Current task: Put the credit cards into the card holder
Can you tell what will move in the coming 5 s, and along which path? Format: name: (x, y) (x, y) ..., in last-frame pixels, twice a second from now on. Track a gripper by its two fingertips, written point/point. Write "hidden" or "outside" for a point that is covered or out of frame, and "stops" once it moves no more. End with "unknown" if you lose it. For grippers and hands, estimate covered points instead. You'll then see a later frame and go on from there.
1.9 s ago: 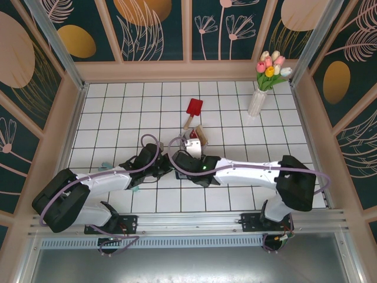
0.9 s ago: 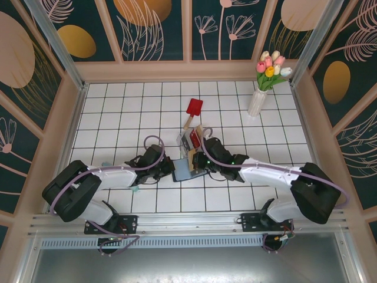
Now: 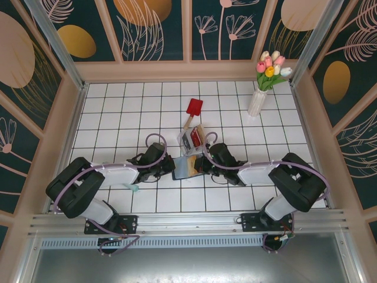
gold credit card: (194, 166) (192, 166) (191, 166) (192, 165) (192, 165) (191, 165) (188, 166) (185, 167) (186, 167) (179, 167) (178, 167)
robot's right gripper: (195, 164)/(195, 164) (193, 164)/(194, 164) (192, 164)/(192, 164) (192, 165)/(192, 165) (193, 166)/(193, 166) (194, 164)/(194, 165) (189, 164)/(189, 164) (186, 165)/(186, 165) (189, 165)/(193, 167) (185, 166)/(186, 166) (185, 165)/(189, 166)

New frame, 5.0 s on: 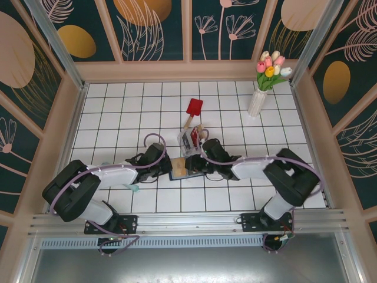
robot's left gripper: (169, 166)/(170, 165) (160, 163)/(168, 160) (165, 151)/(173, 148) (166, 150)/(175, 146) stops
robot's right gripper: (185, 164)/(189, 165) (200, 132)/(208, 131) (193, 135)/(200, 132) (194, 136)/(200, 132) (196, 135)/(200, 132) stops

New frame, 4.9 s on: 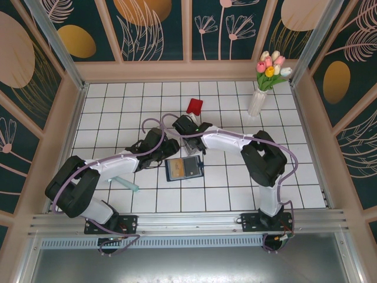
red credit card: hidden hidden hidden hidden (193, 129) (192, 130) (183, 147) (178, 161) (180, 165) stops
robot's left gripper: (168, 150)/(176, 146) (168, 150)/(176, 146) (168, 150)/(176, 146) (171, 145)/(179, 139) (184, 136)/(188, 131) (186, 131)/(187, 130) (184, 134)/(184, 134) (173, 159)/(173, 159) (175, 165)/(175, 164) stops
robot's right gripper: (199, 134)/(203, 132) (201, 132)/(203, 131) (200, 131)/(200, 131) (205, 122)/(205, 122) (199, 126)/(199, 126) (198, 127)/(198, 127) (199, 129)/(201, 131) (204, 158)/(210, 159) (201, 162)/(206, 163) stops

